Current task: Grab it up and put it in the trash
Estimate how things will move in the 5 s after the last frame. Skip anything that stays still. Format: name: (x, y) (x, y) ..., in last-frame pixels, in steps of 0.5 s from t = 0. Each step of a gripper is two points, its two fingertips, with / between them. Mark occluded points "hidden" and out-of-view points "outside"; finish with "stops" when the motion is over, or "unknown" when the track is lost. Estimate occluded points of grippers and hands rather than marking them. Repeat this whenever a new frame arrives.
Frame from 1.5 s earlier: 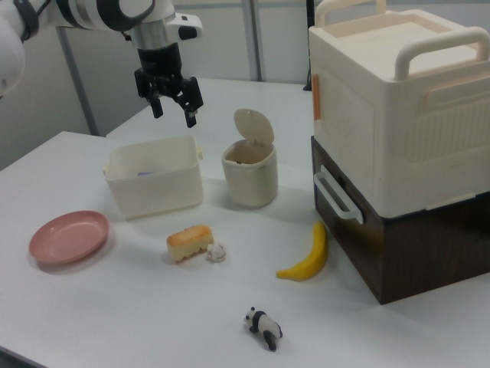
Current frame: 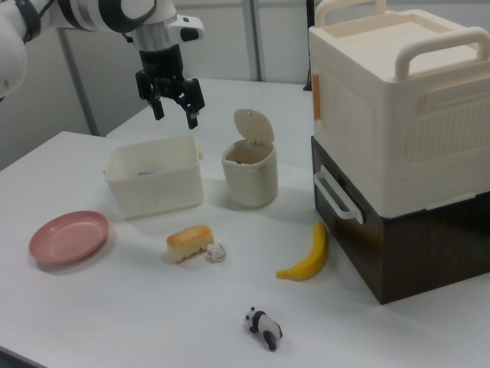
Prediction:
gripper: (193, 127)/(163, 119) (197, 130)/(166, 124) (198, 132)/(166, 126) (198, 134)/(166, 128) (202, 140)/(169, 136) (219, 171)/(187, 172) (230, 199)/(198, 204) (246, 228)/(214, 233) (247, 243)/(215, 247) (240, 238)/(209, 243) (232, 233)/(202, 237)

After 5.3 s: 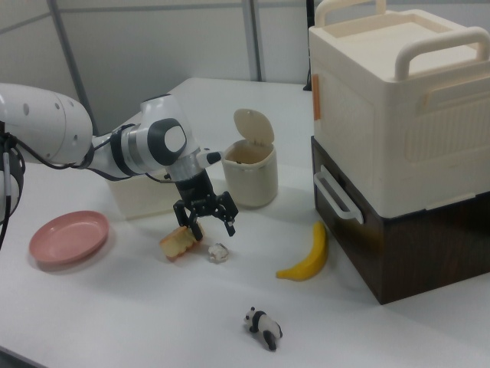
crumpled white paper ball: (218, 253) (218, 253) (218, 253) (219, 253) (221, 254) (222, 233) (223, 200) (229, 166) (235, 143) (237, 139) (240, 135)
gripper: (232, 235)/(202, 239) (235, 240)/(204, 244) (233, 243)/(203, 247) (237, 248)/(207, 251) (234, 254)/(213, 255) (227, 254)/(222, 254) (226, 209)/(221, 208) (227, 169)/(223, 168) (237, 142)/(233, 141) (240, 142)/(236, 141) (239, 137)/(235, 135)

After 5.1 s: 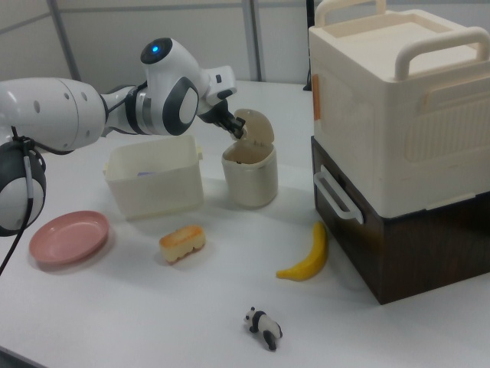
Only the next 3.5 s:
gripper: (240, 136)/(237, 134) (250, 141)/(237, 137) (251, 144)/(225, 138) (215, 136)/(187, 128) (194, 127)/(166, 118) (194, 125)/(166, 114) (196, 126)/(168, 115) (195, 129)/(167, 118)

